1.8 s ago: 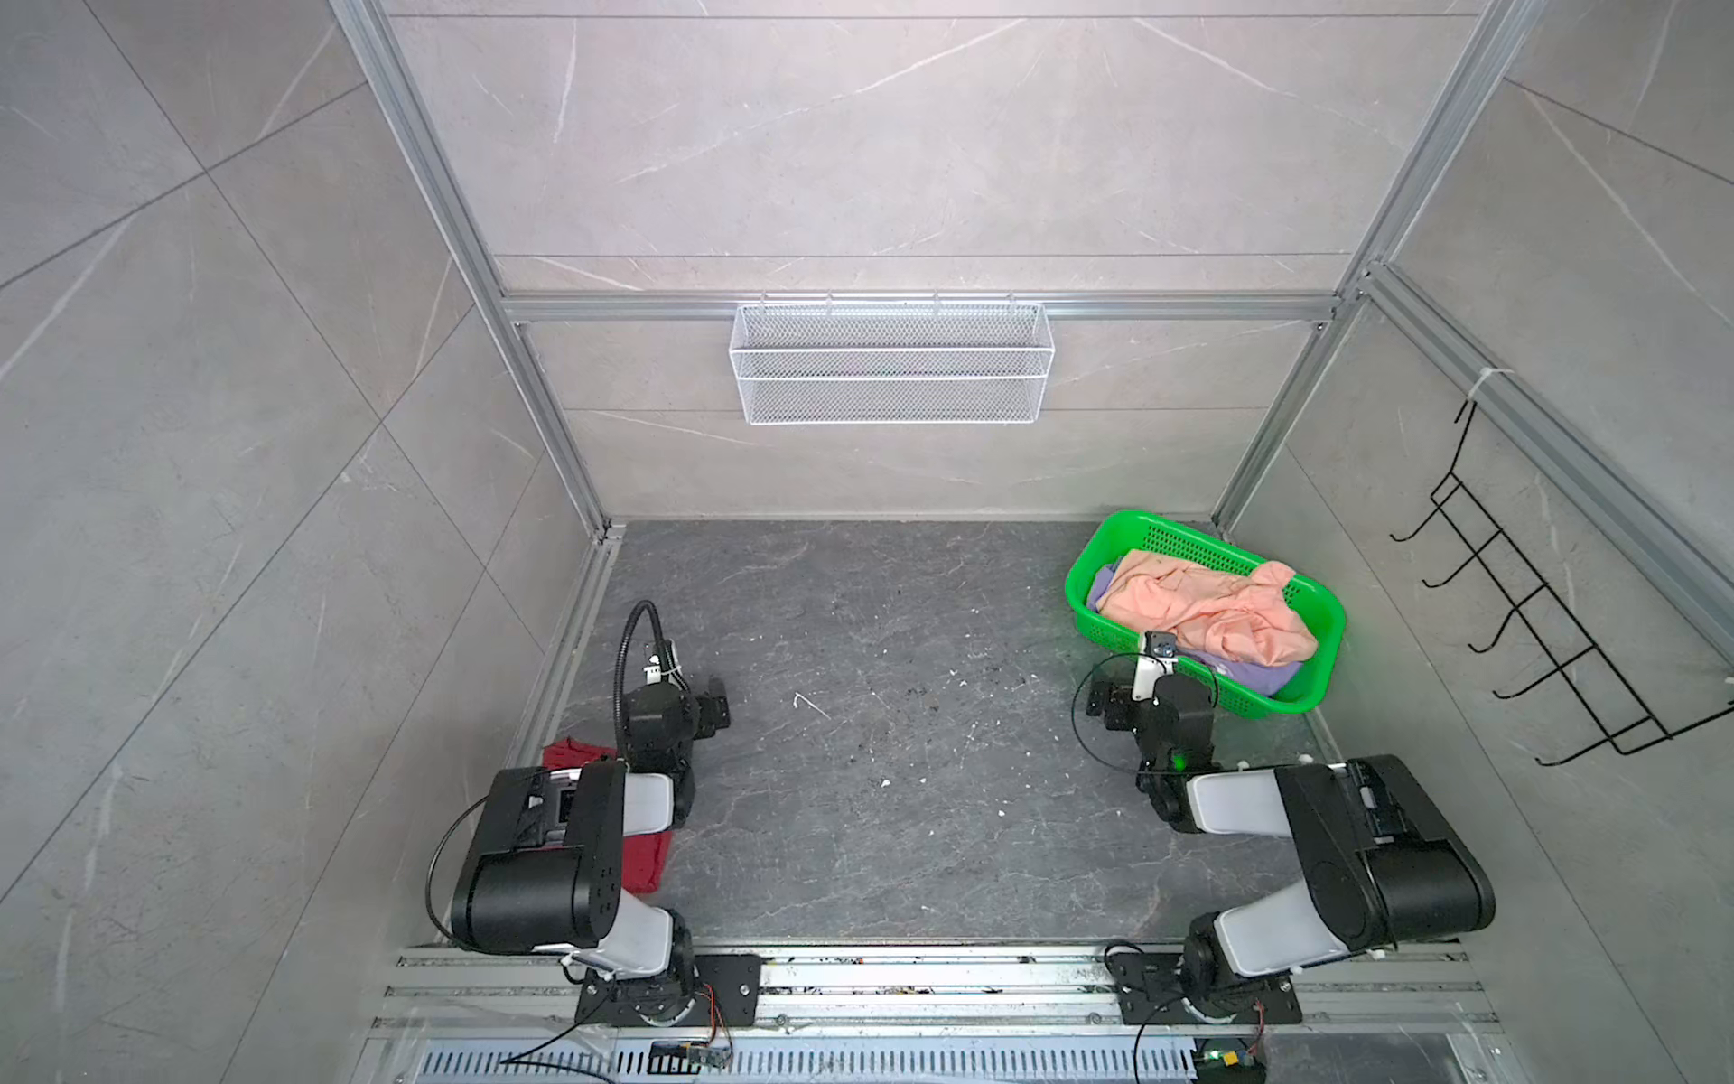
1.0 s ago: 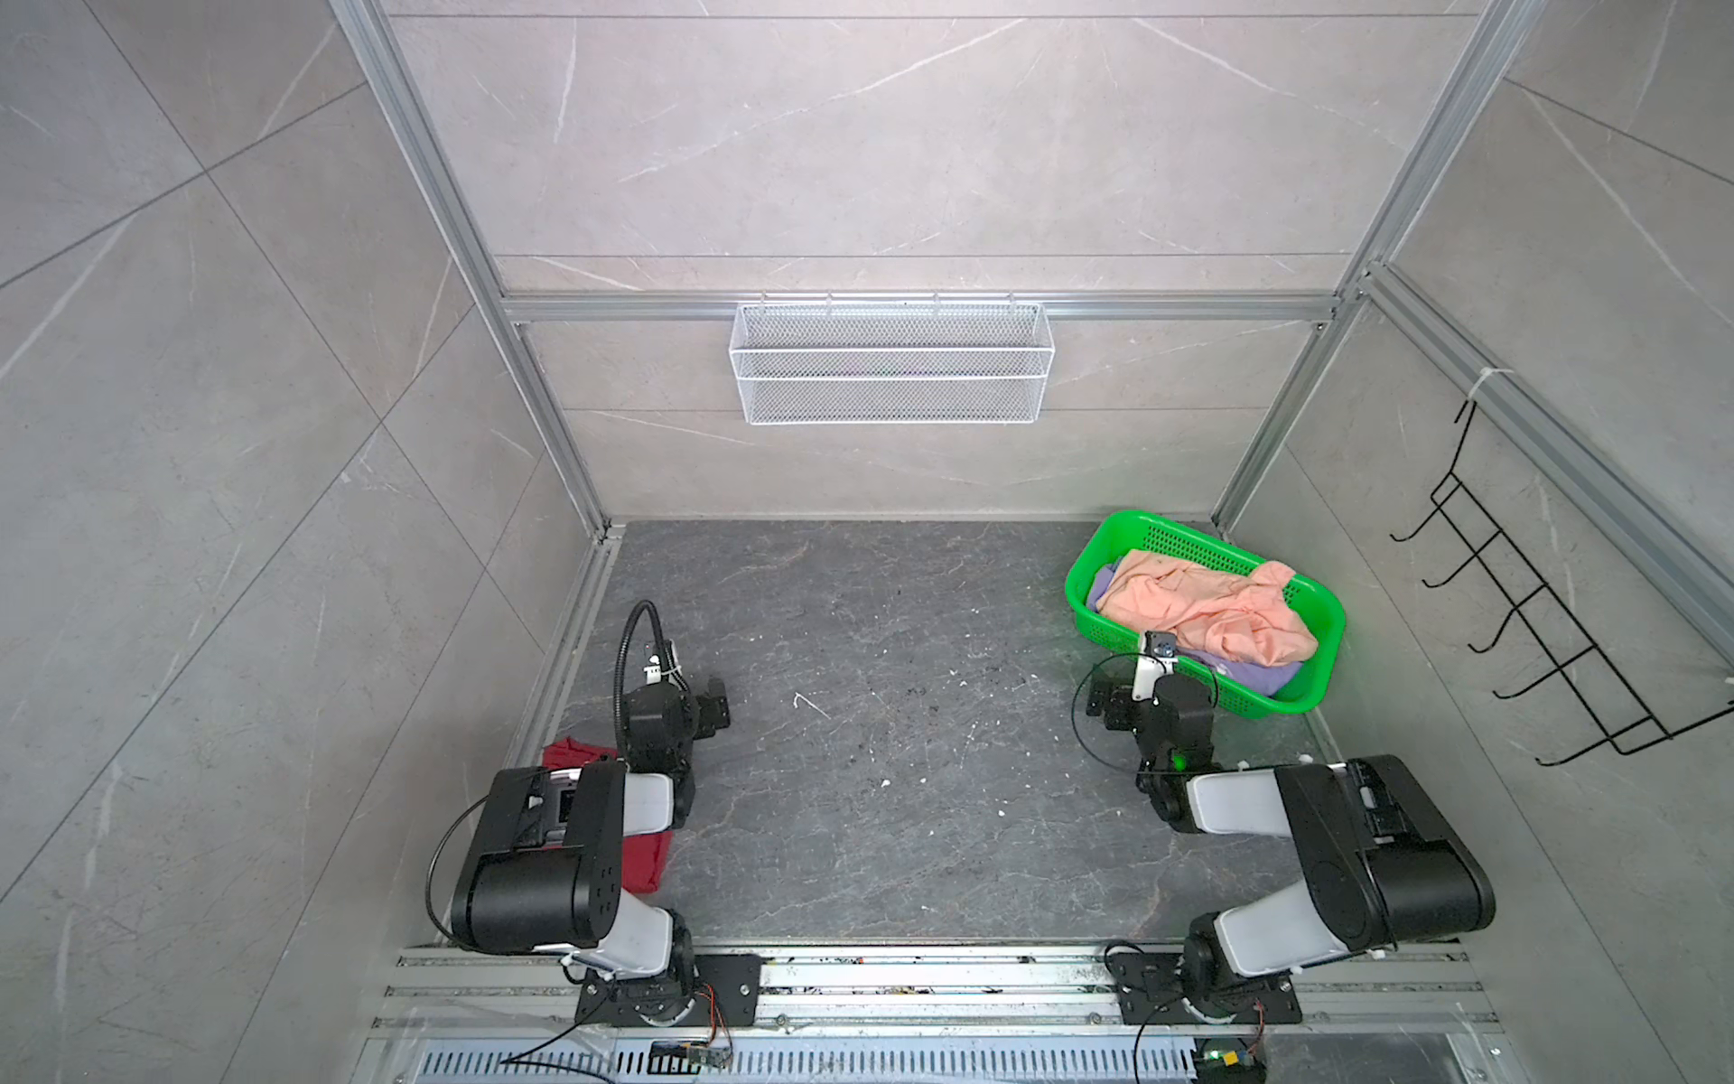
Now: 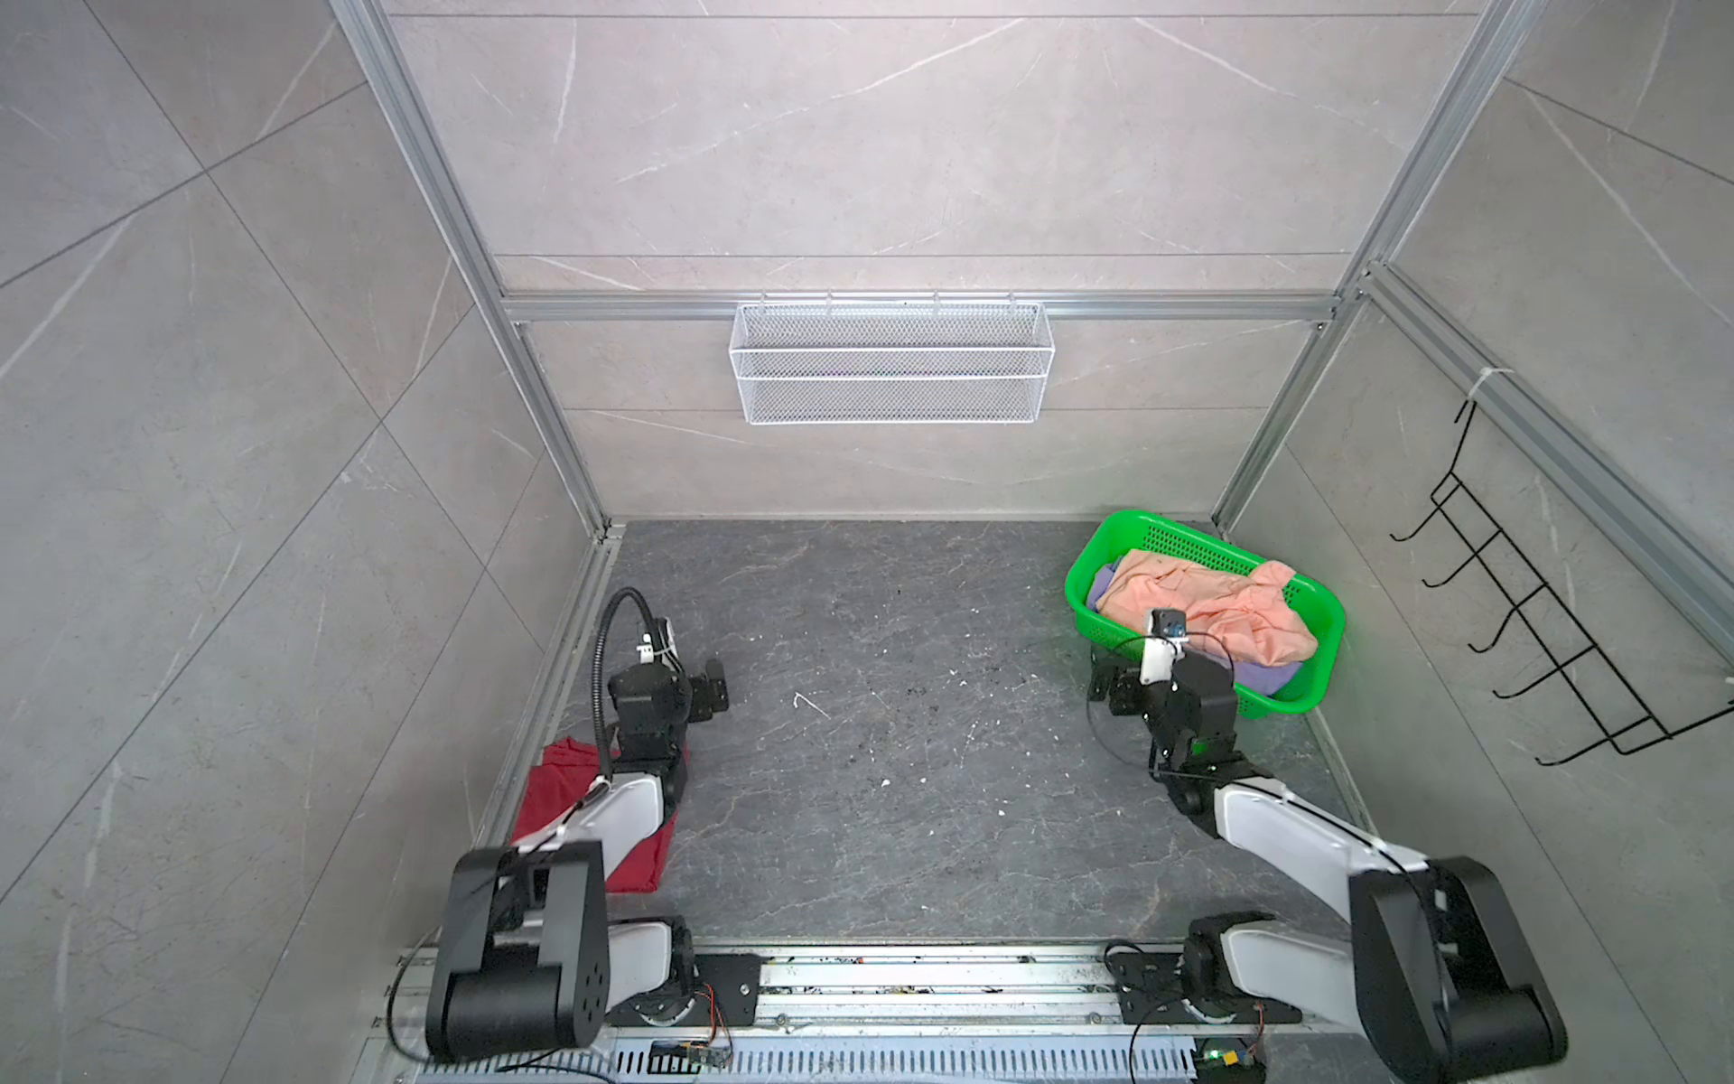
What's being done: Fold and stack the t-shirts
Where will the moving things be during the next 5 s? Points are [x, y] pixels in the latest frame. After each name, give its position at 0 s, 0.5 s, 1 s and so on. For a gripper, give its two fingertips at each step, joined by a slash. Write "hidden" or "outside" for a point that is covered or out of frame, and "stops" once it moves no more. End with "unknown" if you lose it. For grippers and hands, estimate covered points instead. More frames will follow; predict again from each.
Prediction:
peach printed t-shirt: [1208, 607] [1208, 607] [1208, 607] [1204, 605] [1194, 600] [1186, 592] [1130, 534] [975, 646] [934, 676] stops
left gripper: [721, 661]/[710, 656] [848, 646]/[822, 640] [913, 617]/[885, 611] [970, 608]/[944, 595] [1047, 653]/[1024, 632] [1053, 664]/[1032, 643] [1006, 640]/[988, 627] [901, 617]/[883, 608] [866, 635]/[846, 625] stops
right gripper: [1092, 653]/[1108, 645] [989, 665]/[1025, 657] [986, 635]/[1021, 625] [1098, 603]/[1125, 587] [1179, 619]/[1198, 600] [1198, 596]/[1207, 585] [1148, 458]/[1156, 450] [1062, 495]/[1087, 480] [999, 582]/[1024, 561] [966, 648]/[984, 623] [969, 670]/[983, 648]

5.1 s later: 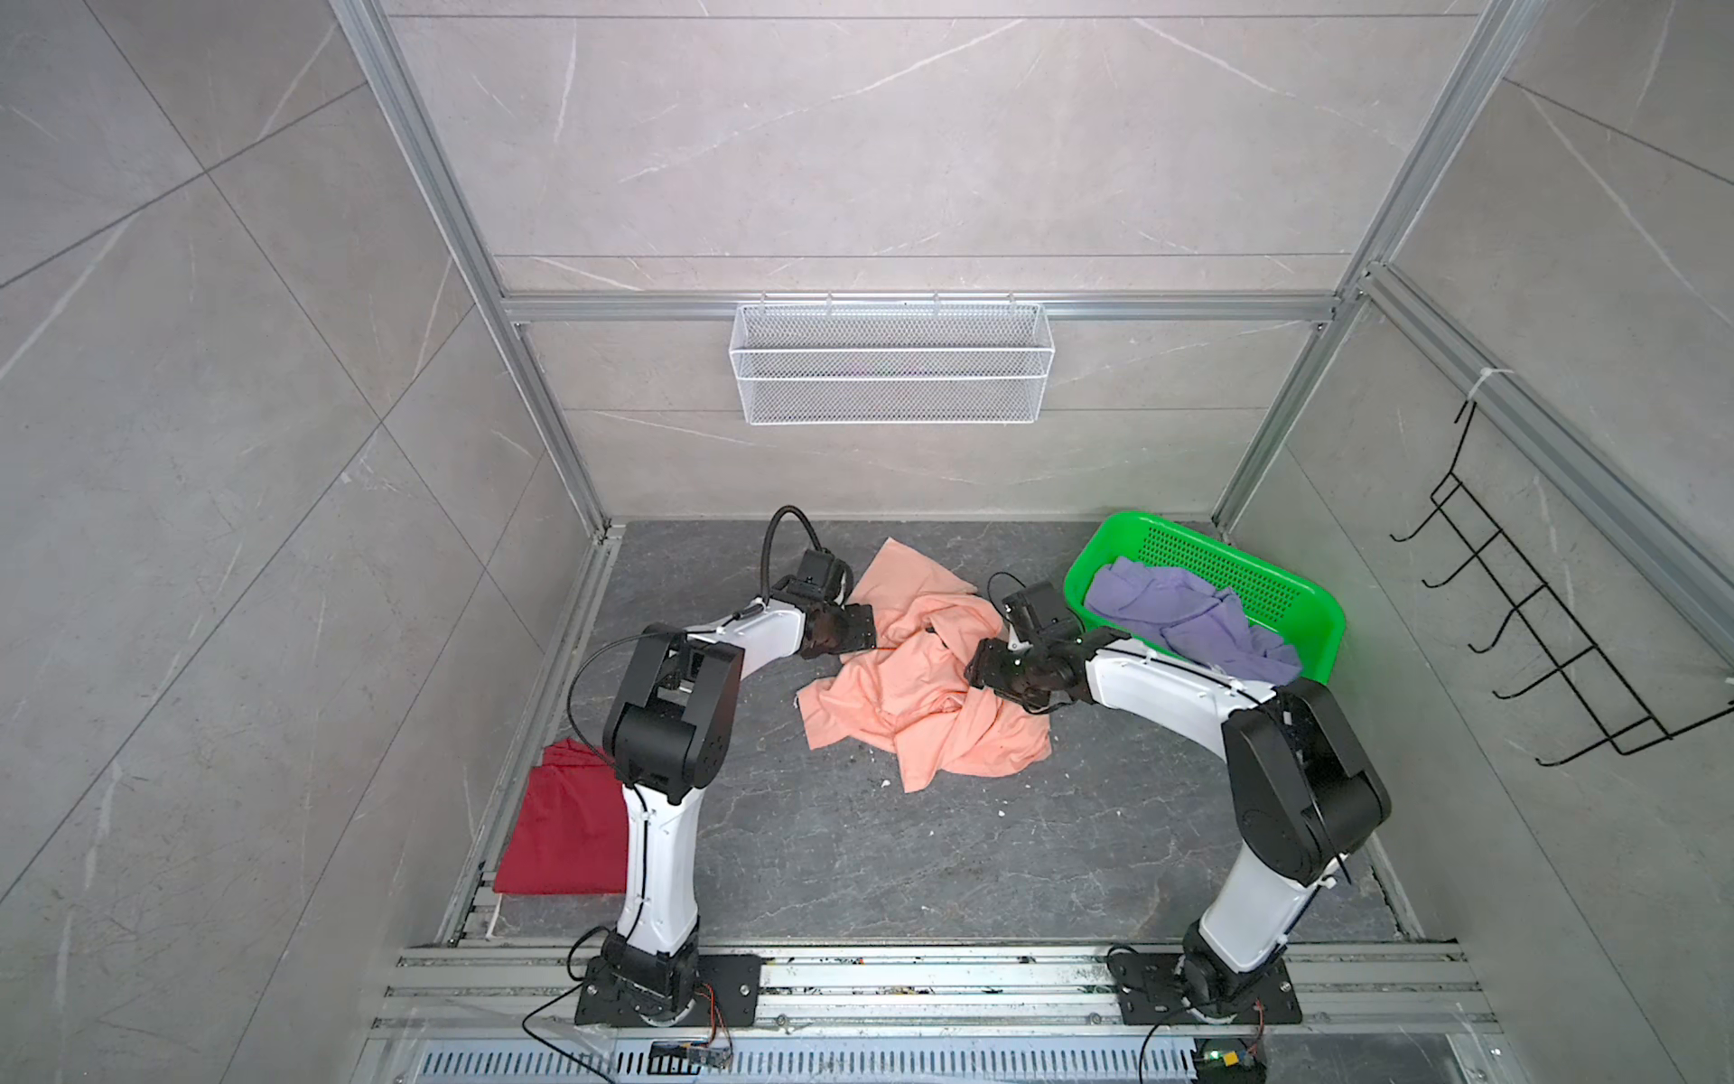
peach printed t-shirt: [929, 675] [929, 670] [931, 636] [931, 607] [918, 610] [892, 660] [873, 648] [879, 660] [893, 696] stops
left gripper: [870, 634]/[856, 621] [865, 623]/[857, 618] [811, 563]/[803, 559] [764, 519]/[755, 517] [738, 514]/[729, 512] [708, 513]/[697, 510] [698, 521]/[689, 518] [706, 623]/[694, 618] [729, 695]/[708, 687] [767, 689]/[745, 681] [777, 704]/[763, 695]
right gripper: [970, 672]/[984, 650] [989, 670]/[995, 660] [1054, 595]/[1061, 589] [1108, 533]/[1116, 531] [1122, 507]/[1130, 503] [1081, 514]/[1089, 509] [1049, 525]/[1057, 519] [1022, 618]/[1031, 610] [1008, 687]/[1024, 671] [1048, 708]/[1062, 690] [1059, 763]/[1070, 742]

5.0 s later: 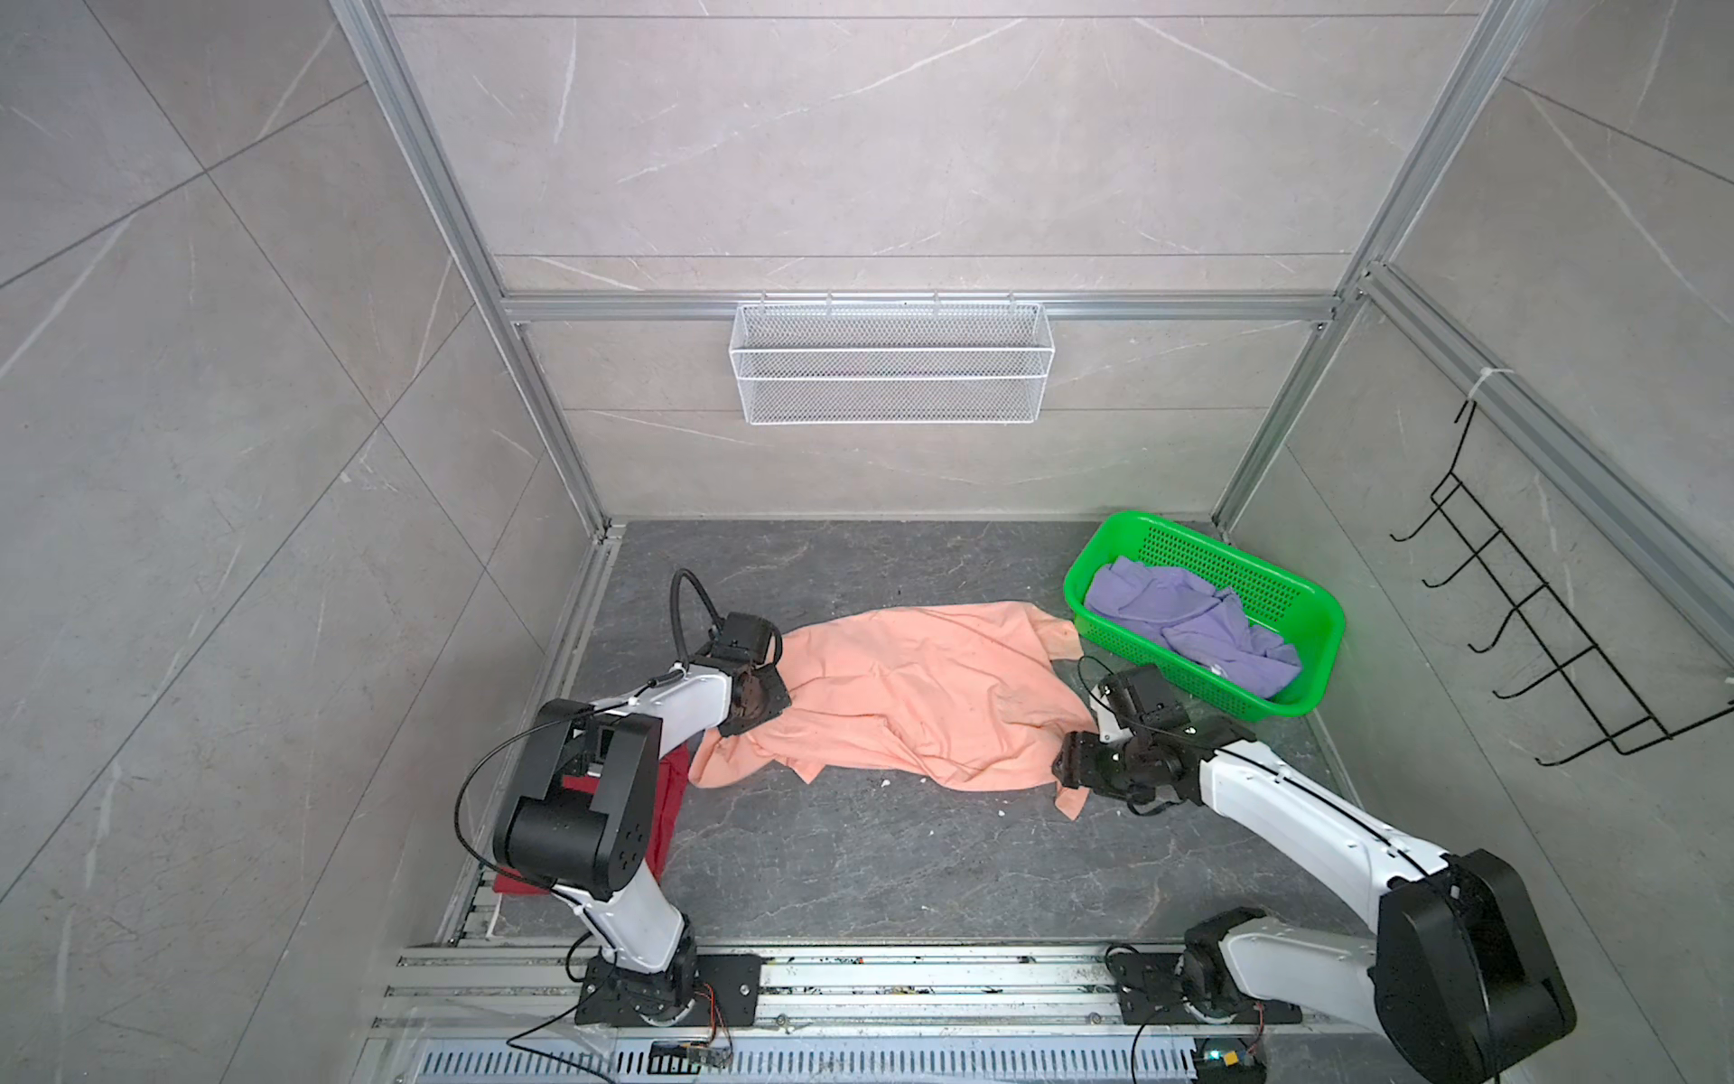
left gripper: [778, 705]/[764, 696] [765, 715]/[753, 707] [753, 725]/[741, 717] [748, 711]/[738, 703] [749, 681]/[739, 674] [750, 651]/[740, 645] [742, 687]/[729, 682] [742, 719]/[726, 713] [778, 677]/[760, 669] [792, 678]/[775, 670] [794, 681]/[778, 673]
right gripper: [1059, 767]/[1070, 745] [1059, 760]/[1069, 742] [1059, 753]/[1068, 738] [1065, 750]/[1073, 736] [1073, 748]/[1081, 734] [1082, 746]/[1090, 732] stops

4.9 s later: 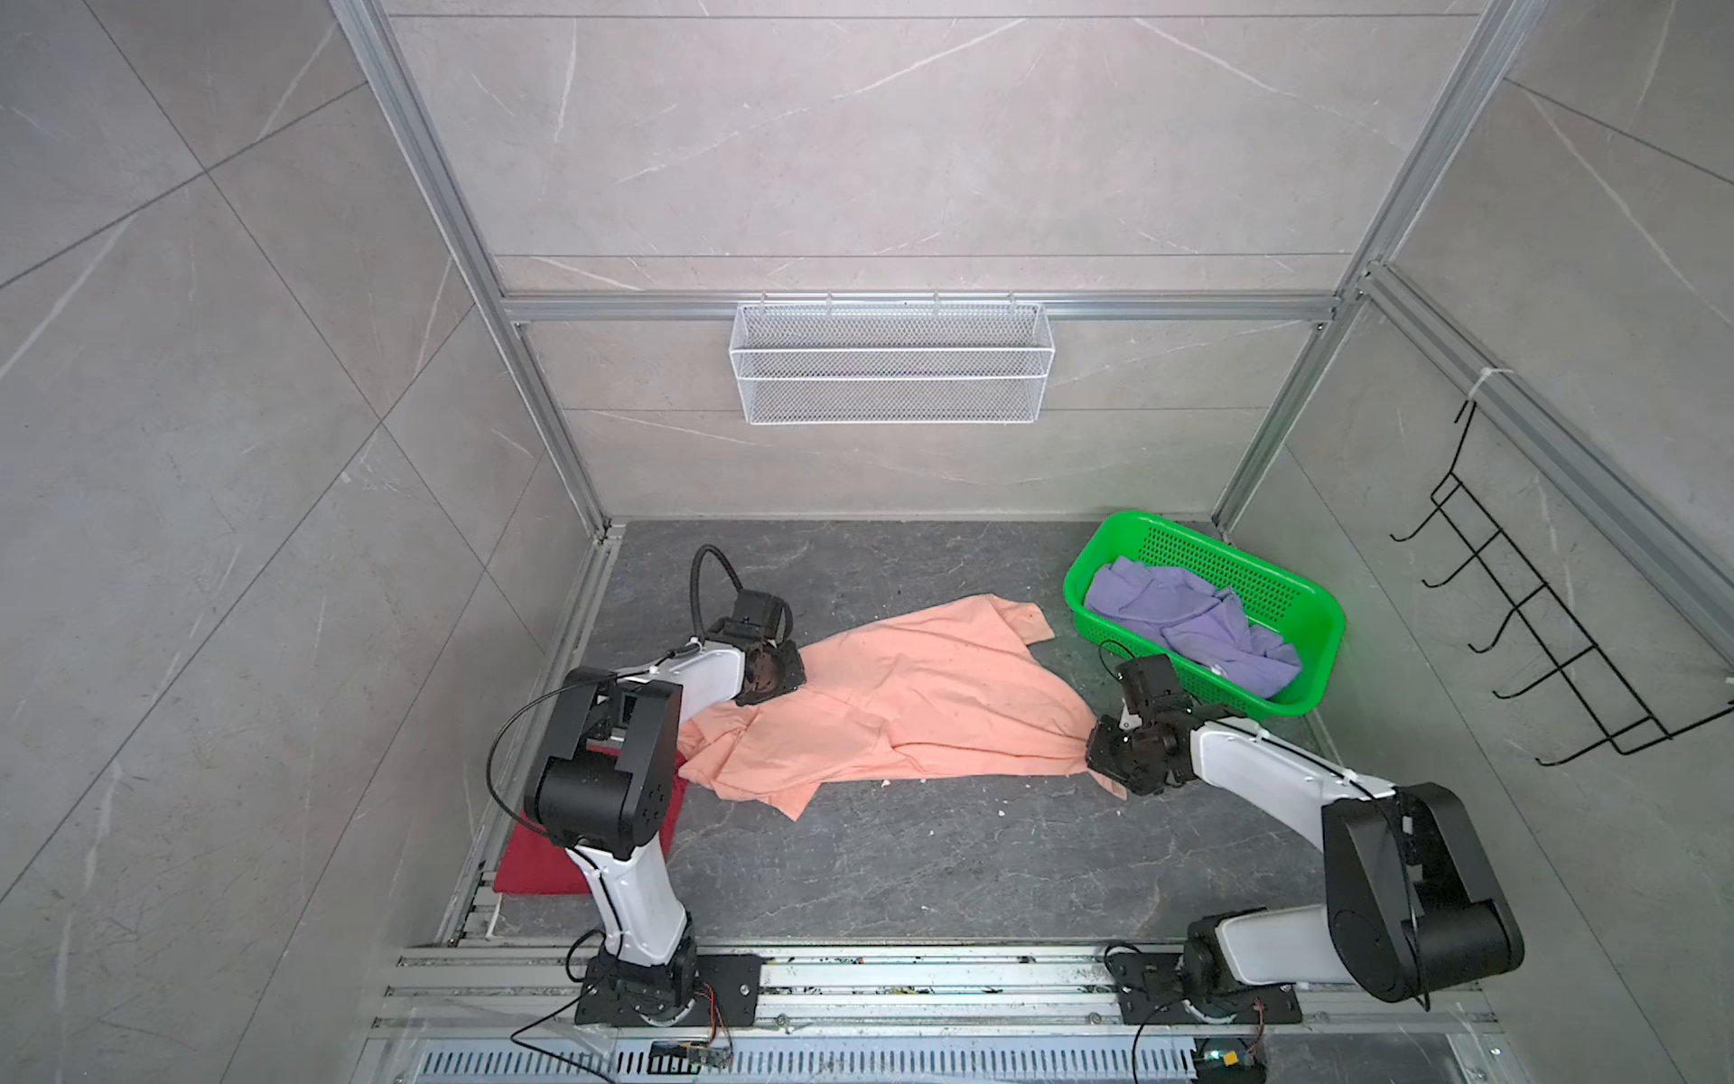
left gripper: [794, 680]/[778, 672] [794, 683]/[778, 675] [793, 683]/[777, 675] [791, 661]/[773, 653] [786, 638]/[767, 631] [770, 647]/[750, 641] [758, 671]/[736, 663] [753, 681]/[733, 673] [749, 690]/[733, 682] stops
right gripper: [1089, 748]/[1097, 734] [1091, 749]/[1099, 736] [1092, 751]/[1101, 736] [1097, 752]/[1109, 731] [1102, 756]/[1120, 727] [1103, 769]/[1128, 738] [1100, 778]/[1130, 748] [1102, 778]/[1134, 752] [1101, 773]/[1134, 752] [1098, 763]/[1125, 748] [1095, 758]/[1109, 745]

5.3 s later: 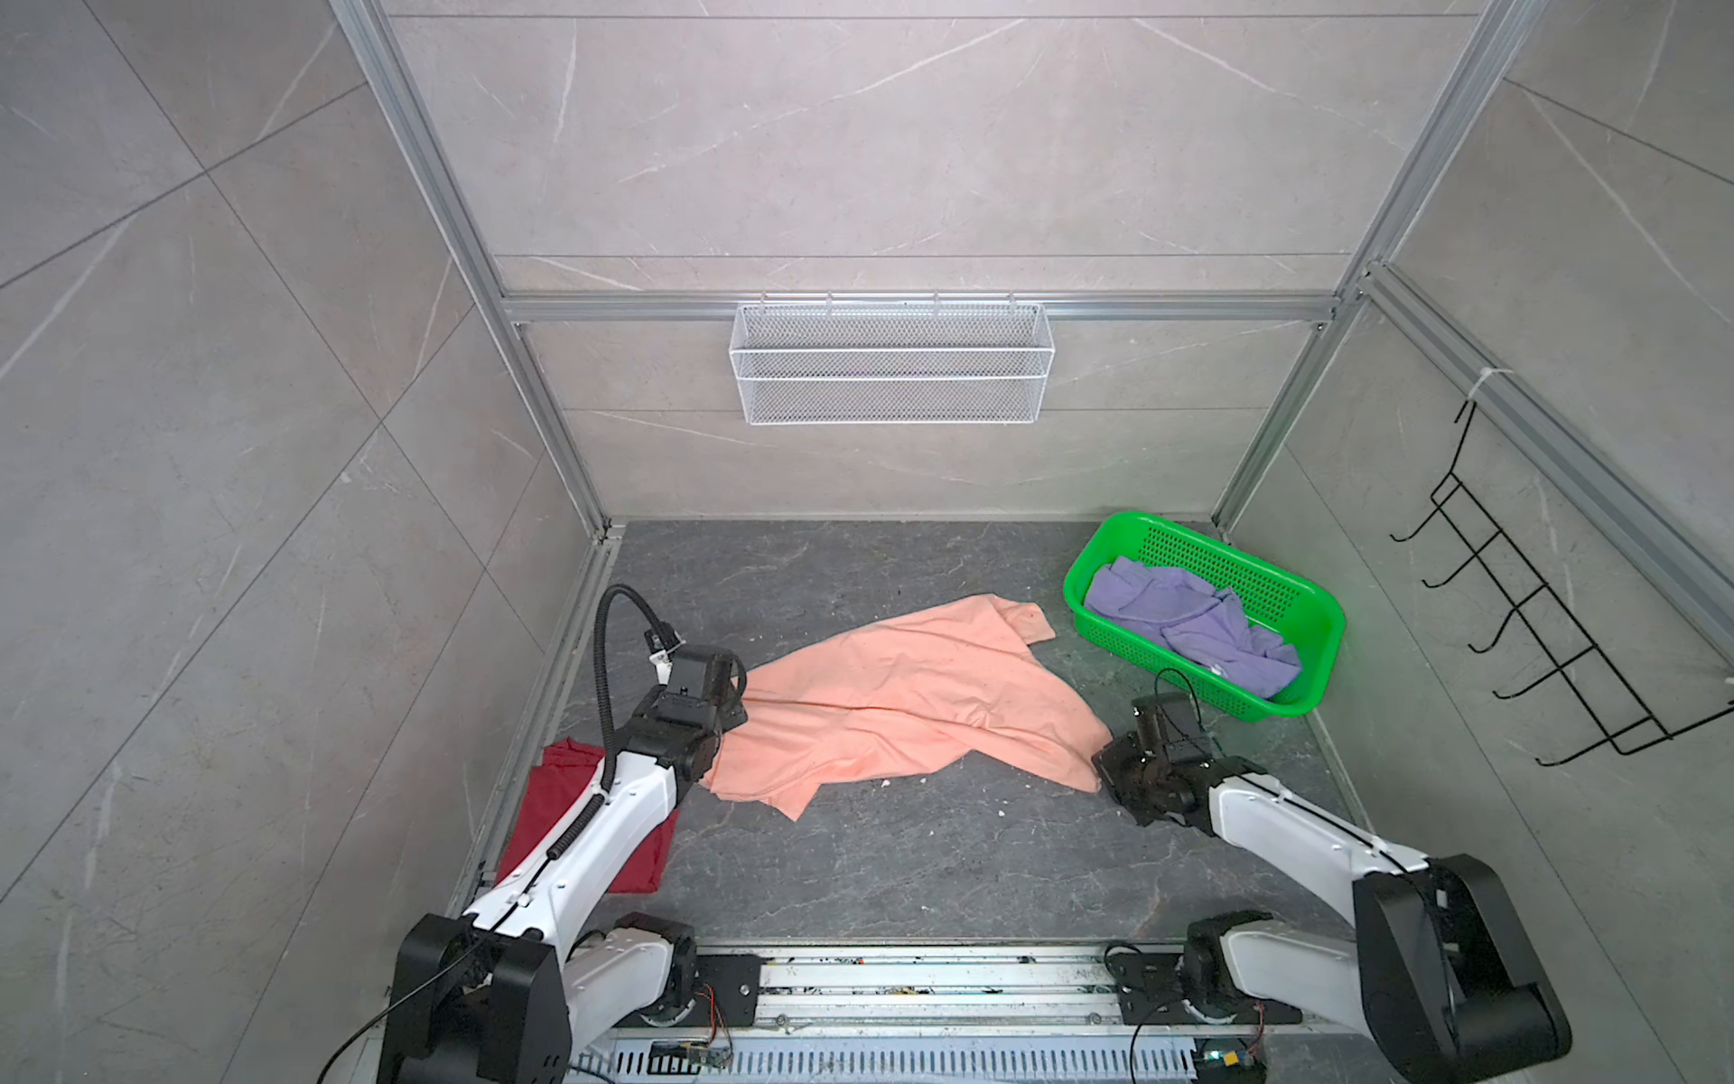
peach printed t-shirt: [897, 702] [894, 660] [882, 613] [864, 611] [850, 682] [831, 582] [783, 556] [821, 669] [867, 705] [864, 653] [826, 604]
left gripper: [737, 699]/[729, 694] [694, 599]/[685, 595] [474, 471]/[454, 468] [245, 376]/[213, 373] [377, 325]/[352, 322] [424, 302]/[406, 300] [342, 319]/[319, 318] [547, 367]/[532, 365] [677, 469]/[667, 466] [707, 466]/[696, 463] [634, 401]/[623, 398]
right gripper: [1095, 762]/[1105, 751] [1151, 602]/[1159, 595] [1302, 469]/[1316, 458] [1439, 401]/[1460, 388] [1315, 389]/[1330, 378] [1248, 388]/[1261, 377] [1255, 411]/[1268, 400] [1151, 461]/[1160, 451] [1065, 518]/[1073, 512] [1051, 542]/[1059, 534] [1078, 482]/[1087, 474]

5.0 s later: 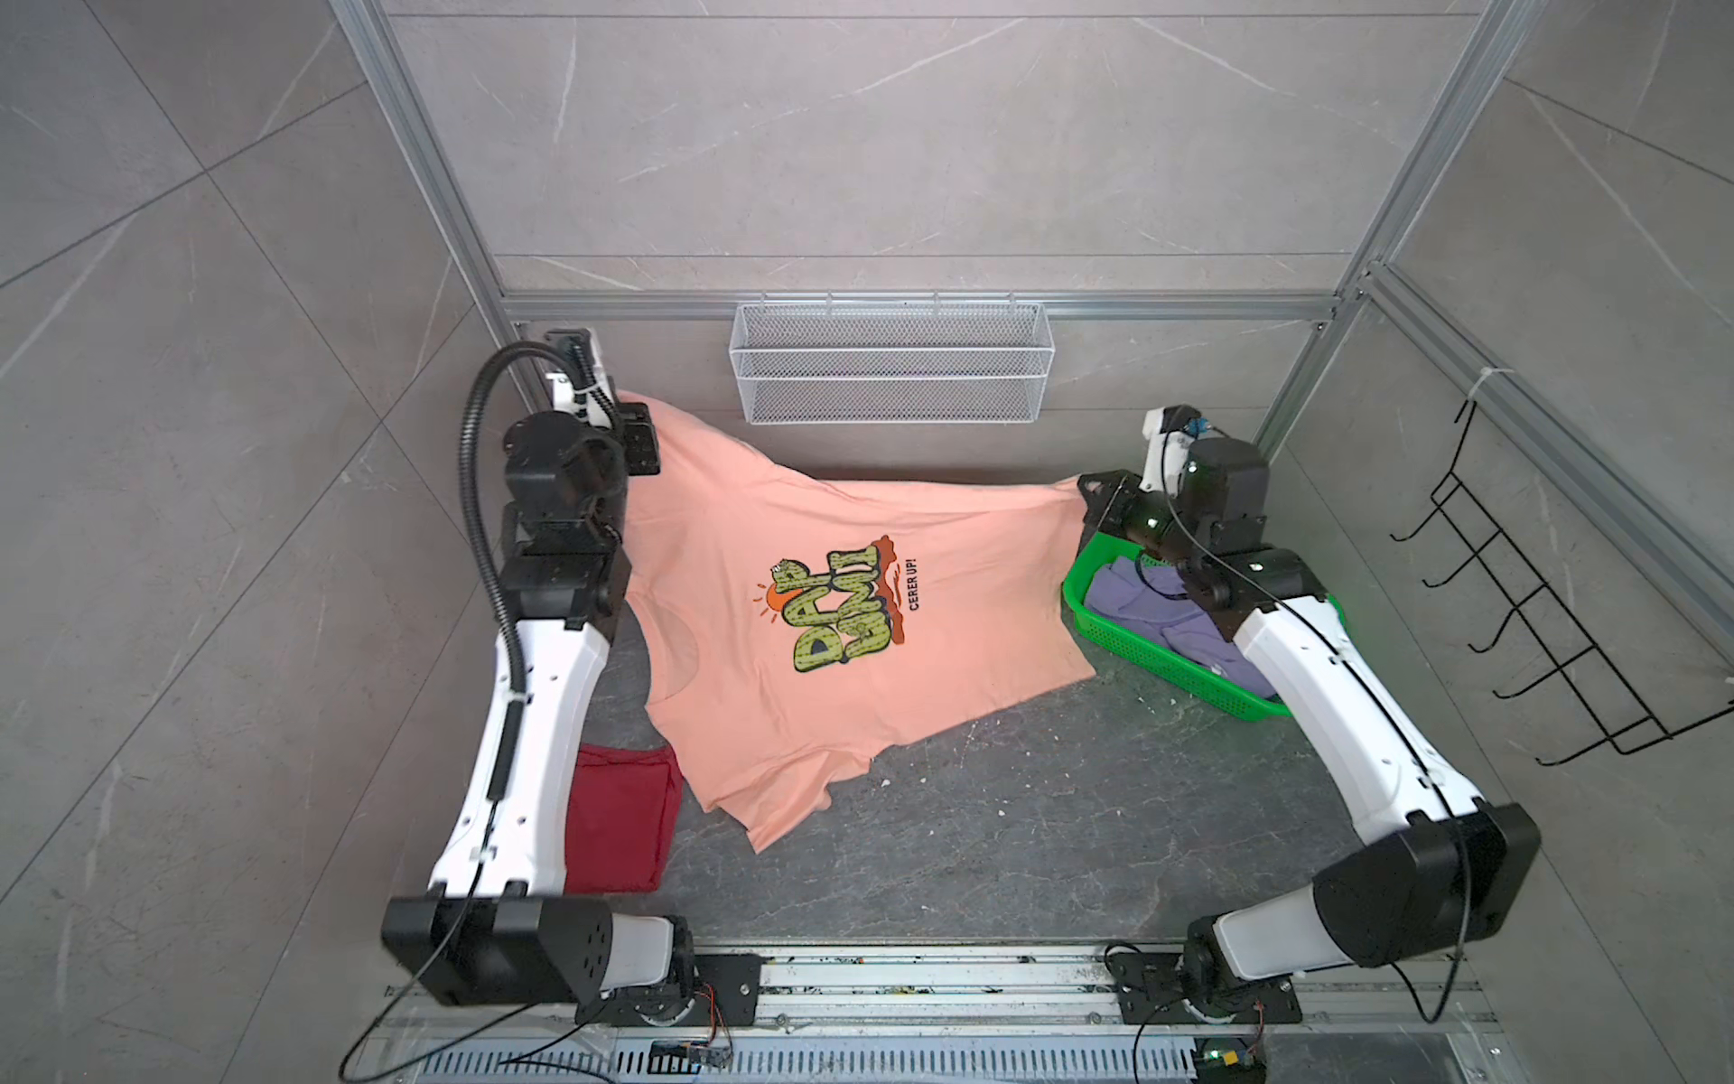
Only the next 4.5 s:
peach printed t-shirt: [826, 604] [756, 618] [816, 662] [842, 673] [867, 665] [877, 634] [851, 584] [834, 584] [836, 591] [812, 544]
green plastic basket: [1203, 612] [1203, 612] [1203, 612] [1205, 602] [1212, 581] stops
purple t-shirt: [1192, 623] [1192, 623] [1192, 623] [1194, 614] [1200, 593] [1204, 584] [1206, 583] [1206, 583] hidden [1206, 583]
left gripper: [634, 401]/[623, 398] [574, 406]/[561, 404] [707, 474]/[697, 468] [770, 508]/[762, 502] [793, 517]/[785, 511] [752, 485]/[743, 480] [603, 403]/[589, 401] [440, 289]/[418, 286] [361, 216]/[336, 213] [316, 261]/[288, 258]
right gripper: [1078, 482]/[1087, 474] [1105, 542]/[1114, 534] [1101, 598]/[1109, 590] [1080, 609]/[1088, 601] [1083, 559]/[1091, 551] [1117, 511]/[1125, 503] [1202, 459]/[1212, 450] [1287, 442]/[1301, 431] [1324, 444]/[1338, 432] [1336, 456]/[1350, 443]

